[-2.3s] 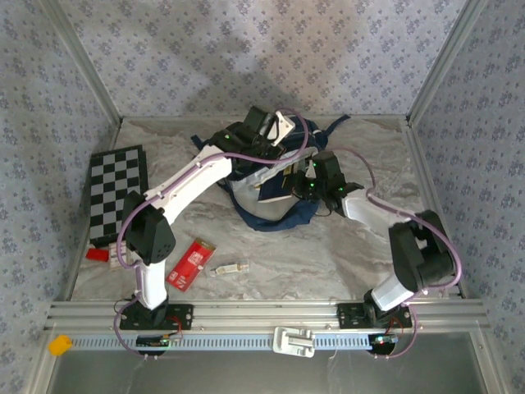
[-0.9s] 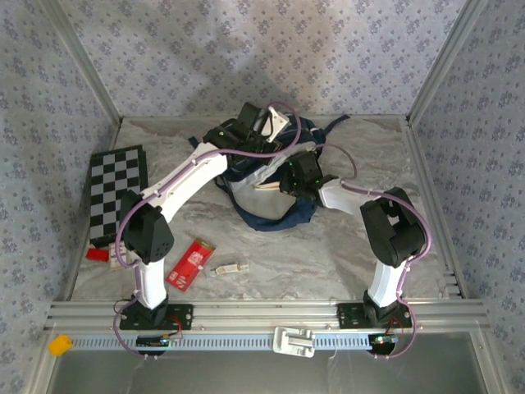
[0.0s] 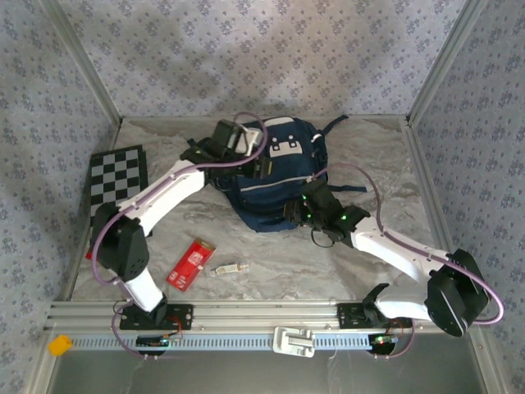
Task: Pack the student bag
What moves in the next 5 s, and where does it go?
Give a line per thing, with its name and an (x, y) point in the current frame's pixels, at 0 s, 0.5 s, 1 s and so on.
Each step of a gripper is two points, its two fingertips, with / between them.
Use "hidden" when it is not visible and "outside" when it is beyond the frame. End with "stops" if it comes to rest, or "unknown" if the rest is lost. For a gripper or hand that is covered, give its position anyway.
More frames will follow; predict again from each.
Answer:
navy blue backpack: (271, 172) (271, 172) (271, 172) (271, 172) (273, 172) (278, 173) (282, 174) (286, 174) stops
robot's left gripper: (257, 165)/(267, 167) (202, 168)/(213, 162) (210, 165)/(218, 158) (217, 163)/(221, 159) (222, 170)/(222, 169) (242, 194)/(242, 194) (249, 199)/(249, 199) (255, 202)/(255, 202) stops
robot's right gripper: (288, 210)/(298, 211) (272, 222)/(283, 223) (268, 224)/(279, 225) (265, 226)/(276, 228) (282, 211)/(295, 215) (312, 187)/(329, 194) (293, 198)/(313, 200) (263, 225)/(275, 225) (266, 215)/(277, 216) stops

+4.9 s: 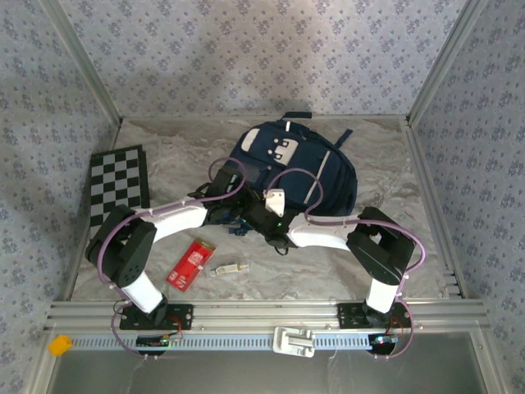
navy blue backpack: (286, 175) (286, 176) (286, 177) (284, 180) (283, 180) (281, 179) (280, 175) (281, 169) (281, 168) (279, 169) (276, 169)
robot's left gripper: (257, 200)/(257, 200) (258, 200)/(258, 200) (259, 202)/(259, 202) (249, 198)/(249, 198) (249, 198)/(249, 198) (248, 198)/(248, 198) (238, 178)/(238, 178) (232, 179)/(242, 171) (254, 212)/(263, 200) (267, 205)/(267, 205) (251, 198)/(251, 198)
robot's right gripper: (268, 215)/(278, 215) (275, 210)/(278, 210) (279, 216)/(280, 216) (308, 225)/(309, 225) (305, 222)/(310, 222) (309, 222)/(309, 222) (311, 223)/(311, 223) (291, 221)/(291, 221) (289, 223)/(289, 223) (288, 225)/(288, 225) (293, 224)/(293, 224)

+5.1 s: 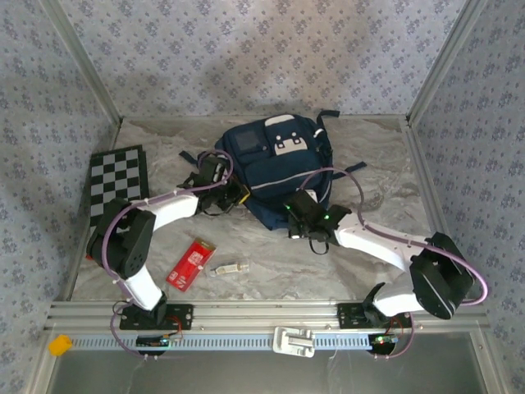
robot's left gripper: (246, 194)/(246, 194) (237, 184)/(242, 179) (255, 208)/(264, 198) (258, 207)/(258, 207) (258, 206)/(258, 206) (248, 201)/(248, 201) (227, 176)/(227, 176) (230, 190)/(239, 180) (247, 205)/(255, 195) (254, 200)/(254, 200) (241, 198)/(241, 198)
robot's right gripper: (299, 224)/(299, 224) (283, 225)/(283, 225) (281, 225)/(281, 225) (279, 222)/(281, 222) (277, 219)/(280, 218) (290, 219)/(290, 219) (279, 211)/(279, 211) (268, 212)/(268, 212) (266, 212)/(266, 212) (266, 213)/(266, 213) (278, 213)/(279, 213)

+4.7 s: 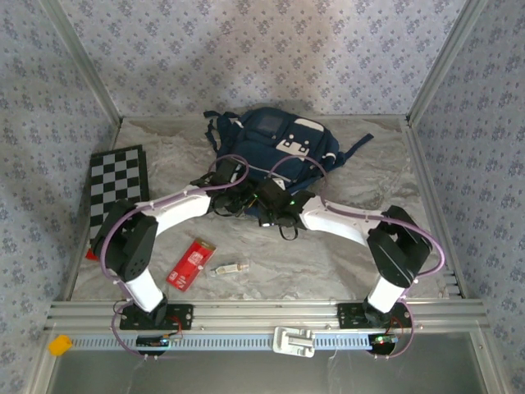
navy blue backpack: (274, 160) (270, 165) (267, 168) (265, 169) (263, 170) (262, 170) (262, 170) (264, 171) (276, 176) stops
robot's left gripper: (253, 199)/(253, 199) (229, 197)/(229, 197) (222, 196)/(222, 195) (211, 195)/(217, 189) (241, 200)/(248, 195) (249, 210)/(256, 206) (246, 215)/(252, 211) (236, 212)/(241, 208) (222, 194)/(227, 191) (220, 191)/(227, 187) (257, 208)/(270, 208)
robot's right gripper: (269, 213)/(269, 213) (291, 213)/(291, 213) (298, 208)/(299, 208) (290, 212)/(297, 212) (293, 190)/(305, 193) (273, 178)/(285, 182) (273, 182)/(279, 183) (276, 180)/(276, 180) (278, 182)/(279, 182) (282, 176)/(282, 176) (281, 175)/(281, 175)

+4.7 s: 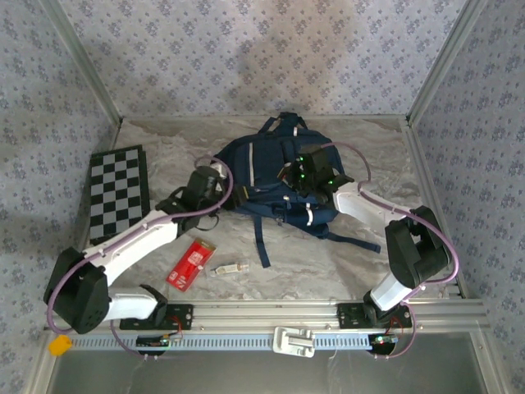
robot's left gripper: (234, 196)/(243, 193) (266, 209)/(282, 210) (264, 199)/(292, 204) (255, 197)/(274, 198) (261, 199)/(276, 204) (267, 196)/(276, 200) (273, 198)/(273, 198) (259, 193)/(259, 193) (273, 203)/(283, 206) (273, 196)/(283, 198) (279, 194)/(281, 194)

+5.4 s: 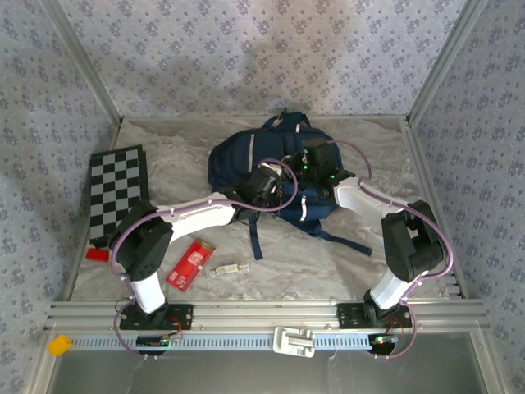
robot's left gripper: (278, 196)/(278, 196) (261, 193)/(261, 193) (274, 201)/(284, 204) (266, 196)/(282, 197) (268, 193)/(275, 194) (270, 195)/(276, 197) (274, 198)/(275, 198) (270, 193)/(273, 194) (268, 196)/(279, 199) (273, 196)/(275, 196) (278, 195)/(278, 195)

